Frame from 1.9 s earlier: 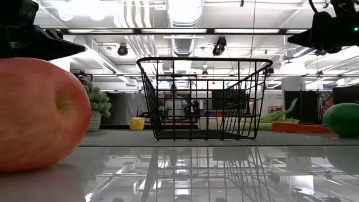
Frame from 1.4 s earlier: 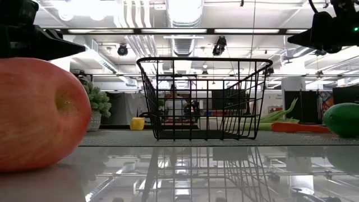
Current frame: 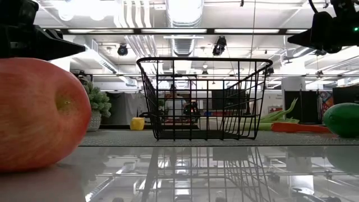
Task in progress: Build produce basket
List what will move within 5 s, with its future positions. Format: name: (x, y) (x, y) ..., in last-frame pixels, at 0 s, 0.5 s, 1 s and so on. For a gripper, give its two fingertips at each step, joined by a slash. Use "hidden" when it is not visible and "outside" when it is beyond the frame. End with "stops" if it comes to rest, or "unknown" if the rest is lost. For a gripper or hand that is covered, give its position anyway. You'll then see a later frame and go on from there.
robot's left gripper: (83, 55)/(82, 55) (83, 55)/(82, 55) (83, 55)/(82, 55) (84, 54)/(83, 54) outside outside outside outside (64, 26)/outside (60, 60)/(12, 9) (56, 68)/(7, 20)
robot's right gripper: (287, 42)/(288, 42) (287, 42)/(288, 42) (287, 42)/(288, 42) (287, 42)/(288, 43) (285, 46)/(285, 47) (285, 46)/(285, 48) (285, 49)/(286, 50) stops

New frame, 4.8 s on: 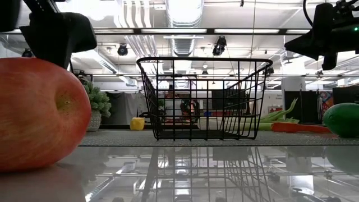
red apple: (29, 114) (29, 114) (29, 114) (29, 114) (30, 114) (34, 111) (53, 81) (118, 12) hidden hidden hidden
robot's left gripper: (53, 72)/(7, 25) (73, 71)/(32, 37) (67, 66)/(24, 28) (65, 80)/(5, 27) (69, 93)/(2, 50) (61, 96)/(7, 64) (89, 48)/(55, 13) outside outside outside outside
robot's right gripper: (285, 50)/(286, 51) (285, 49)/(286, 51) (285, 50)/(285, 51) (285, 51)/(285, 52) (285, 51)/(285, 52) (285, 51)/(285, 52) (285, 52)/(285, 53) (285, 19)/(285, 21) outside outside outside

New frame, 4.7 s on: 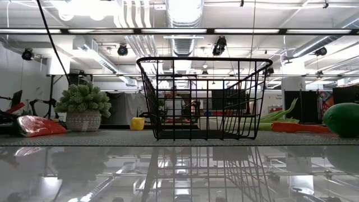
red apple: hidden hidden (175, 0) (178, 0) (183, 0) (188, 0) (190, 16) (187, 49) (176, 95) (175, 108) (174, 115)
robot's right gripper: outside outside outside outside outside outside outside/(205, 10) (180, 46)/(191, 54) (168, 92)/(182, 95) (167, 103)/(182, 105) (165, 113)/(183, 113)

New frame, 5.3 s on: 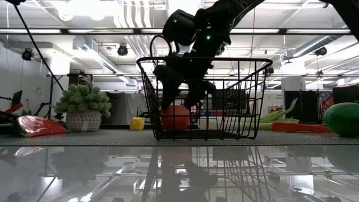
robot's left gripper: outside outside outside (139, 15)/outside (134, 40)/(147, 14) (66, 68)/(75, 52) outside outside outside outside outside
robot's right gripper: (165, 108)/(183, 109) (172, 85)/(189, 88) (208, 9)/(209, 27) outside/(234, 2) outside/(243, 4) outside/(244, 9) outside/(244, 10) outside/(245, 14) outside/(245, 14) outside/(245, 14) outside/(260, 12)

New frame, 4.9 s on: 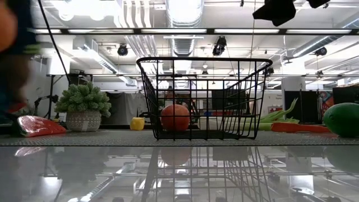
orange: (0, 24) (130, 7) (194, 37) (197, 85) (185, 111) (180, 118) stops
robot's left gripper: (2, 13)/outside outside (196, 32)/(199, 23) (196, 84)/(198, 83) (185, 101)/(186, 103) (182, 107)/(183, 111) (181, 102)/(181, 106) (196, 55)/(198, 52) outside outside outside
robot's right gripper: outside/(256, 13) outside/(269, 19) (317, 1)/(281, 23) outside/(285, 17) outside/(285, 18) outside/(285, 18) outside/(285, 20) outside/(278, 19) outside/(263, 14) outside (226, 26)/(226, 27)

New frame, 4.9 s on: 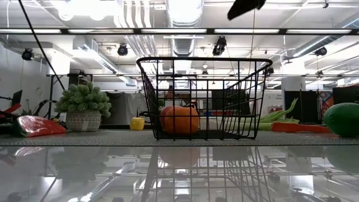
green celery bunch: (248, 121) (248, 121) (248, 121) (248, 121) (249, 121) (247, 110) (242, 72) (238, 35) (243, 4) (266, 0) (234, 0)
robot's right gripper: (229, 17)/(229, 19) (227, 56)/(228, 57) (235, 93)/(235, 93) (238, 114)/(237, 113) (238, 125)/(238, 123) (237, 121)/(237, 120) (225, 63)/(225, 63) outside/(211, 1) outside outside outside

